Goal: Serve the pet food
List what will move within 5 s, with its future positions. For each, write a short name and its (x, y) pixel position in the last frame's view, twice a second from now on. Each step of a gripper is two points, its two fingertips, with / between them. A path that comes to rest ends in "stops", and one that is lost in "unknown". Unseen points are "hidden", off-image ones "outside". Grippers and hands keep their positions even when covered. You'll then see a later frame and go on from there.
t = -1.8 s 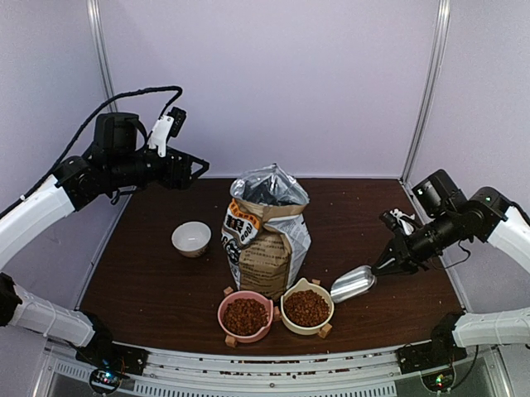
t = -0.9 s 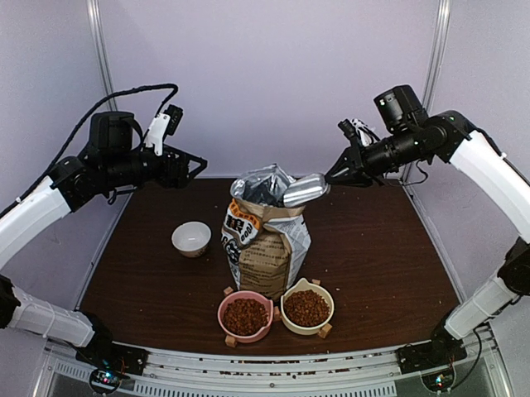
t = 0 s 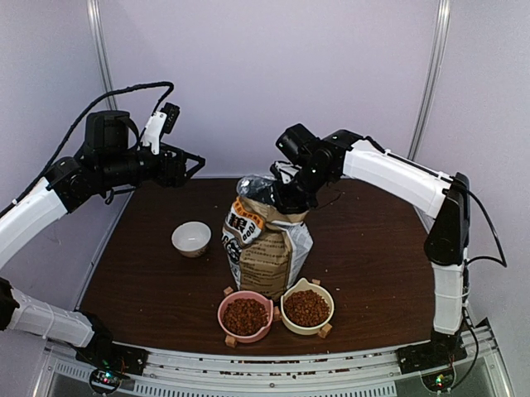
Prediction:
metal scoop: hidden hidden (287, 195) (288, 187) (292, 179) (311, 199) (329, 235) (347, 271) (356, 282) (360, 270) (364, 250)
robot's right gripper: (275, 216)/(278, 216) (280, 206)/(282, 208) (301, 199)/(302, 202) (311, 187)/(311, 190) (313, 181)/(313, 184) (345, 207)/(345, 209) (361, 268)/(362, 270) (367, 278)/(369, 279) (371, 275)/(374, 276) (372, 272)/(374, 272) (372, 254)/(374, 255)

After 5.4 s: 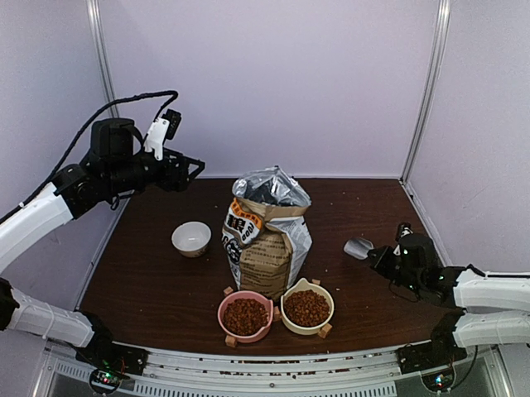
metal scoop: (361, 250) (357, 243) stops
robot's left gripper: (182, 157)/(204, 165) (183, 158)/(204, 166) (185, 158)/(206, 167) (182, 159)/(203, 162) (218, 183)/(237, 181) (226, 189)/(241, 186) (238, 192)/(242, 192) (257, 183)/(258, 183) (267, 184)/(272, 184) (230, 163)/(252, 164) (250, 213)/(278, 218)
robot's right gripper: (370, 253)/(372, 254) (361, 242)/(363, 244) (350, 243)/(370, 257) (369, 215)/(395, 229) (323, 177)/(338, 186) (300, 189)/(310, 193) (301, 195)/(302, 195) (286, 182)/(286, 182) (272, 174)/(276, 176) (311, 165)/(328, 171) (324, 250)/(337, 251)

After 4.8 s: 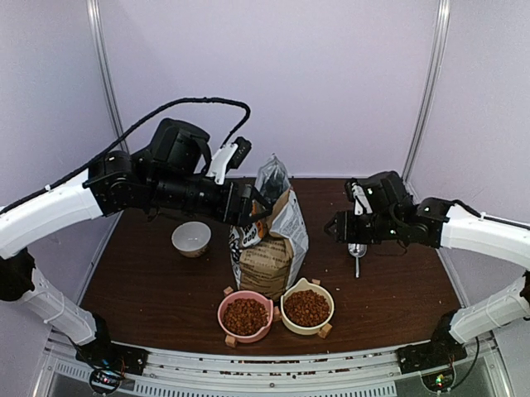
pet food bag: (269, 234) (269, 234) (259, 230) (250, 228) (245, 228) (242, 229) (251, 231) stops
robot's left gripper: (245, 204)/(270, 209) (256, 221)/(285, 228) (253, 207)/(254, 207) (217, 199)/(217, 199) (211, 204)/(211, 204) (210, 203)/(210, 204) (209, 201)/(209, 201) (209, 189)/(217, 197) (195, 148)/(216, 159) (204, 129)/(224, 141) (212, 138)/(230, 151)
robot's right gripper: (325, 228)/(339, 230) (311, 256)/(323, 256) (274, 263)/(286, 261) (272, 221)/(293, 217) (277, 182)/(295, 183) (271, 191)/(272, 191) (300, 212)/(300, 212) (306, 194)/(317, 192) (297, 180)/(302, 173) (294, 191)/(293, 185) (292, 188)/(292, 187)

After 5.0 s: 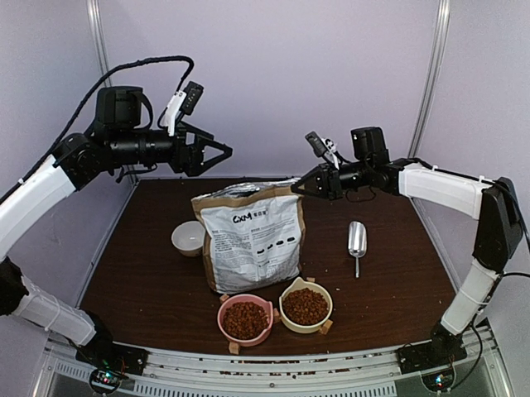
pet food bag: (251, 234) (260, 240) stops
robot's left gripper: (213, 140)/(231, 152) (256, 160)/(271, 177) (278, 192)/(285, 206) (278, 186)/(284, 198) (278, 186)/(285, 197) (282, 197)/(288, 206) (286, 205)/(286, 205) (286, 203)/(288, 206) (303, 200)/(307, 207) (302, 203)/(304, 207) (295, 204)/(295, 205)
robot's right gripper: (292, 189)/(292, 188) (305, 199)/(305, 199) (308, 199)/(309, 194) (301, 206)/(302, 196) (297, 201)/(297, 199) (299, 201)/(299, 200) (310, 204)/(311, 195) (310, 205)/(310, 204) stops

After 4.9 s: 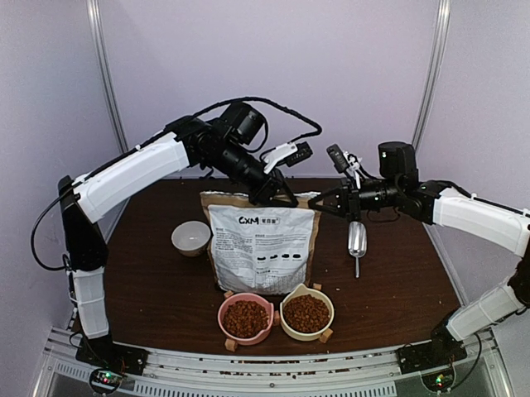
robot's left gripper: (295, 204)/(295, 205) (294, 205)/(295, 205) (292, 203)/(293, 205) (278, 202)/(278, 203) (278, 202)/(278, 203) (277, 202)/(277, 203) (275, 201)/(276, 202) (269, 202)/(269, 202) (264, 200)/(264, 202) (255, 199)/(256, 201) (249, 197)/(249, 198)
robot's right gripper: (310, 202)/(310, 202) (305, 199)/(305, 196) (300, 200)/(300, 200) (299, 200)/(299, 199) (285, 199)/(285, 196) (282, 199)/(282, 196) (281, 198)/(281, 198) (282, 197)/(282, 197) (284, 197)/(284, 197) (287, 198)/(287, 198) (289, 198)/(289, 198)

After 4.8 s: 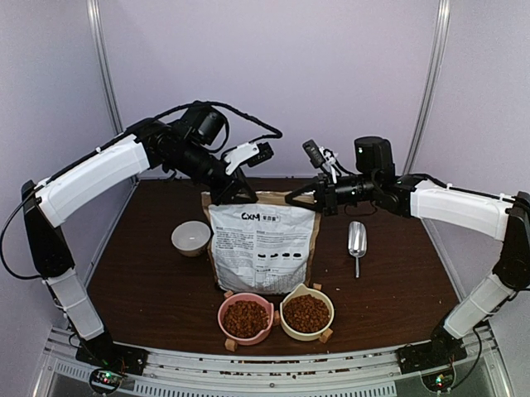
robot's left gripper: (253, 198)/(253, 200) (248, 197)/(249, 198) (240, 195)/(240, 196) (231, 194)/(232, 194) (219, 189)/(222, 193) (195, 168)/(207, 182) (204, 175)/(212, 188) (204, 172)/(211, 185) (210, 177)/(215, 193) (233, 194)/(234, 203) (238, 203)/(238, 203)
robot's right gripper: (288, 198)/(288, 198) (289, 198)/(289, 198) (291, 197)/(291, 197) (294, 197)/(294, 196) (296, 196)/(296, 195) (304, 192)/(310, 180) (260, 193)/(270, 180) (251, 201)/(255, 195) (252, 199)/(253, 198) (254, 203)/(255, 203) (260, 206)/(262, 202)

